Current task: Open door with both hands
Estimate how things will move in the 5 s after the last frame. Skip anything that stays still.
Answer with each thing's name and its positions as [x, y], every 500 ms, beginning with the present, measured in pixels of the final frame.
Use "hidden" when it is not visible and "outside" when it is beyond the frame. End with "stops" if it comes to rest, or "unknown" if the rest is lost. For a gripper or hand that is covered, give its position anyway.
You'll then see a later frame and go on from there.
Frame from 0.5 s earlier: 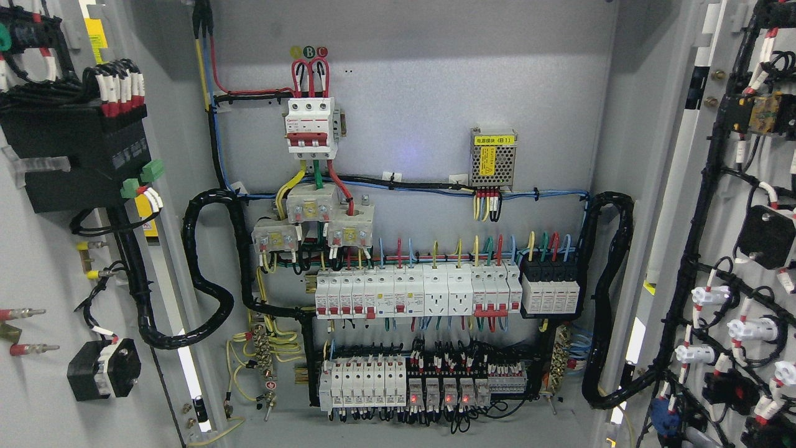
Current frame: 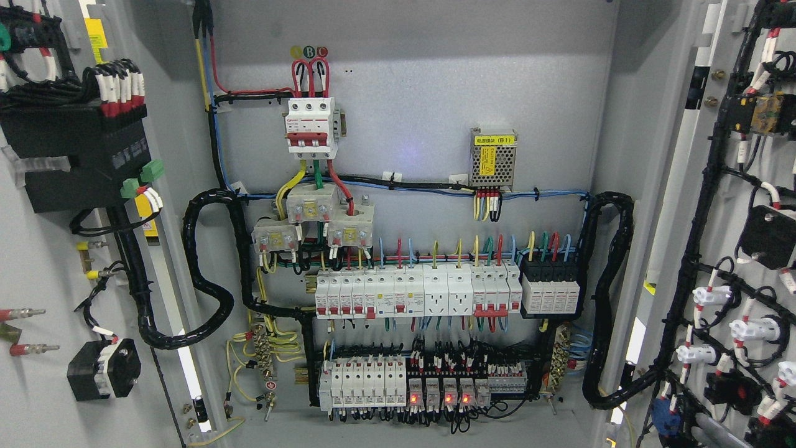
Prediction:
grey cabinet door with black meter: [77, 236] [73, 236] [70, 236] [67, 238] [64, 239] [62, 240] [59, 240] stops

